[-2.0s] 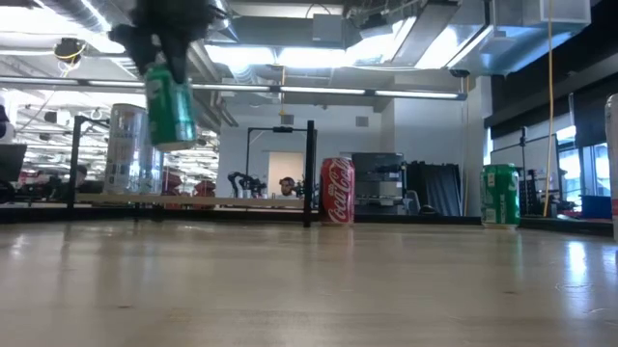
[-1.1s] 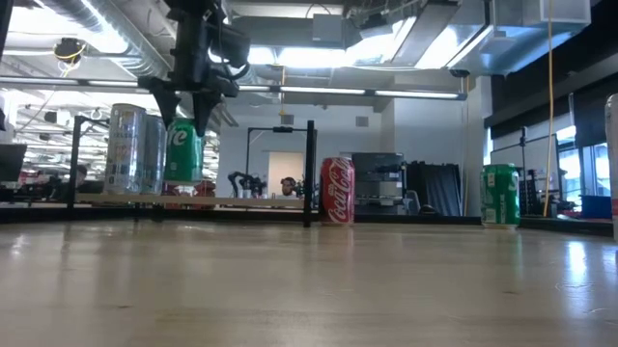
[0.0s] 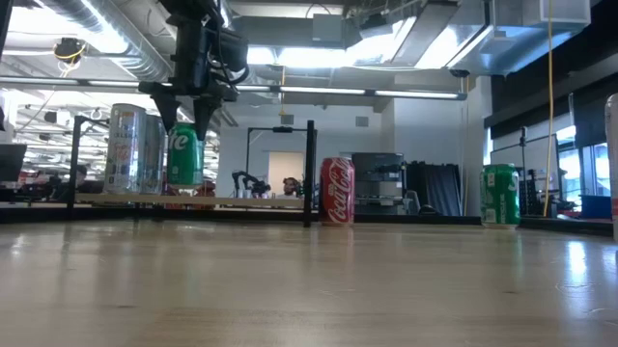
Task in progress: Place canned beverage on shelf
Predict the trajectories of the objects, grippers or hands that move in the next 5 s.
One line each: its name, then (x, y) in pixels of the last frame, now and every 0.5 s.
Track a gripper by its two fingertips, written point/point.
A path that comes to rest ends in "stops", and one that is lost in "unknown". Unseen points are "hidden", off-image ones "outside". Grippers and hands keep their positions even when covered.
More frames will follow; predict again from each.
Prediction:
robot's left gripper: (174, 135)/(195, 137) (174, 141)/(195, 144) (172, 143)/(196, 146) (177, 133)/(204, 135) (206, 79)/(228, 71) (200, 129)/(224, 125) (192, 148)/(216, 148) (206, 147)/(229, 145) (213, 80)/(228, 60) (197, 37)/(199, 8) (192, 49)/(191, 18)
robot's right gripper: outside outside outside outside outside outside outside outside outside/(382, 10) (410, 56)/(423, 64) (439, 87)/(464, 87)

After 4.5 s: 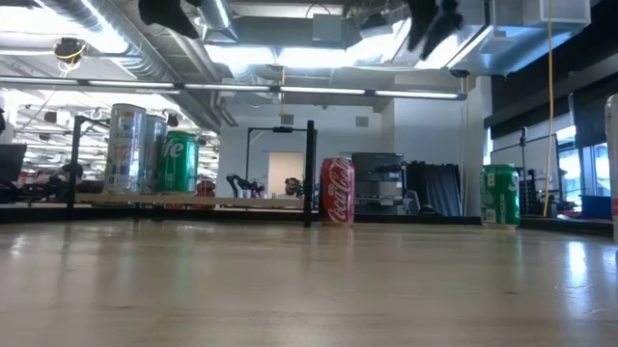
green Sprite can: (500, 197) (500, 197) (500, 197) (500, 197) (500, 197) (500, 197) (500, 197) (500, 197) (482, 190) (459, 182) (436, 174)
robot's left gripper: (197, 37)/(199, 8) (192, 49)/(191, 18) (195, 47)/(196, 16) (194, 48)/(196, 16) (193, 45)/(192, 9) (193, 45)/(191, 9) (192, 44)/(190, 7) (192, 44)/(191, 6) (192, 47)/(196, 10) (192, 51)/(201, 18) (187, 45)/(189, 5)
robot's right gripper: (410, 56)/(423, 64) (439, 87)/(464, 87) (470, 141)/(493, 134) (483, 143)/(510, 139) (480, 152)/(511, 145) (479, 153)/(507, 149) (475, 169)/(501, 162) (480, 181)/(502, 175) (476, 175)/(489, 172) (465, 151)/(475, 151) (427, 129)/(438, 140)

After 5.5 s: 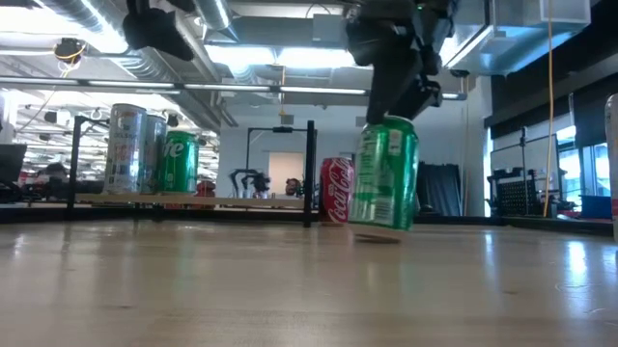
green Sprite can: (384, 178) (352, 179) stops
robot's left gripper: (193, 58)/(192, 15) (216, 54)/(219, 5) (264, 64)/(287, 15) (296, 180)/(339, 142) (283, 197)/(328, 166) (274, 186)/(317, 157) (337, 78)/(373, 28) (350, 107)/(392, 83) (351, 133)/(394, 114) (336, 99)/(375, 74) (339, 136)/(380, 113)
robot's right gripper: (371, 127)/(384, 141) (352, 119)/(369, 140) (408, 81)/(405, 99) (365, 147)/(371, 157) (370, 153)/(371, 169) (392, 143)/(381, 163) (442, 108)/(426, 124) (473, 115)/(459, 129) (478, 127)/(465, 140) (476, 123)/(463, 138) (469, 118)/(457, 135)

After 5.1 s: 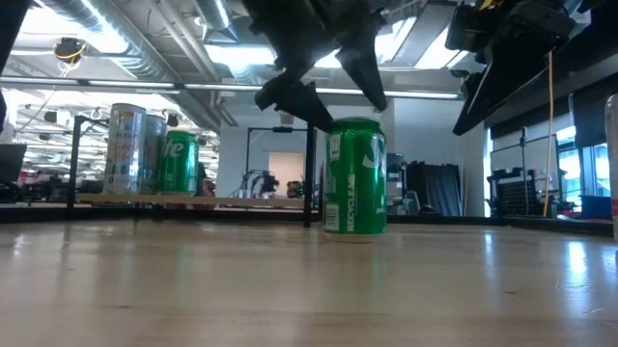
green Sprite can: (354, 180) (366, 179) (309, 126) (245, 73) (216, 114) (191, 150) (175, 168) stops
robot's left gripper: (341, 136)/(382, 113) (345, 164)/(387, 143) (330, 125)/(353, 102) (246, 56)/(252, 34) (235, 93)/(220, 72) (211, 145)/(178, 125) (208, 147)/(158, 120) (211, 141)/(150, 103) (196, 86)/(175, 18) (176, 116)/(193, 69) (174, 142)/(192, 107)
robot's right gripper: (469, 118)/(457, 135) (467, 116)/(455, 133) (461, 110)/(450, 129) (425, 81)/(419, 107) (368, 85)/(371, 113) (362, 111)/(370, 139) (362, 111)/(371, 139) (362, 111)/(371, 139) (365, 112)/(373, 141) (381, 131)/(386, 153) (387, 137)/(389, 157)

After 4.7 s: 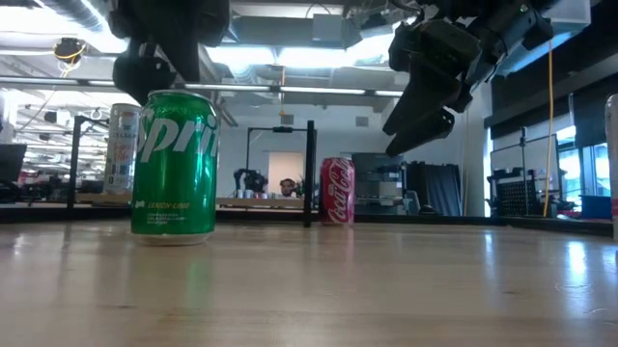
green Sprite can: (175, 168) (174, 169) (174, 161) (174, 129) (168, 135) (164, 157) stops
robot's left gripper: (171, 128)/(191, 86) (180, 148)/(193, 120) (182, 141)/(180, 123) (180, 100)/(174, 82) (178, 111)/(173, 105) (171, 136)/(167, 133) (170, 138)/(167, 134) (172, 138)/(168, 136) (170, 138)/(167, 137) (169, 134)/(166, 135) (187, 94)/(188, 91)
robot's right gripper: (385, 135)/(388, 156) (387, 137)/(390, 157) (384, 139)/(388, 156) (382, 139)/(388, 157) (377, 142)/(389, 157) (375, 140)/(390, 158) (375, 140)/(391, 159) (375, 140)/(391, 159) (375, 140)/(391, 159) (375, 140)/(391, 160) (371, 123)/(387, 145)

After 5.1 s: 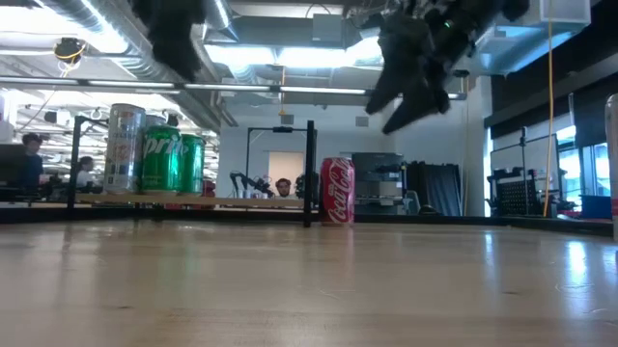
red Coca-Cola can: (337, 192) (337, 192) (337, 192) (334, 192) (331, 192) (351, 179) (338, 143) (299, 97) (266, 89) (244, 136) (230, 161)
robot's left gripper: (196, 81)/(200, 70) (235, 52)/(239, 22) (250, 30)/outside (258, 19)/outside (262, 10)/outside (261, 3)/outside (249, 4)/outside outside (186, 5)/outside (186, 8)/outside (187, 9)/outside
robot's right gripper: (366, 114)/(382, 134) (350, 119)/(365, 127) (331, 151)/(342, 156) (324, 167)/(334, 171) (325, 166)/(333, 170) (346, 144)/(352, 149) (354, 109)/(359, 119) (315, 42)/(321, 57) (254, 43)/(264, 54) (238, 107)/(250, 113) (227, 128)/(239, 136)

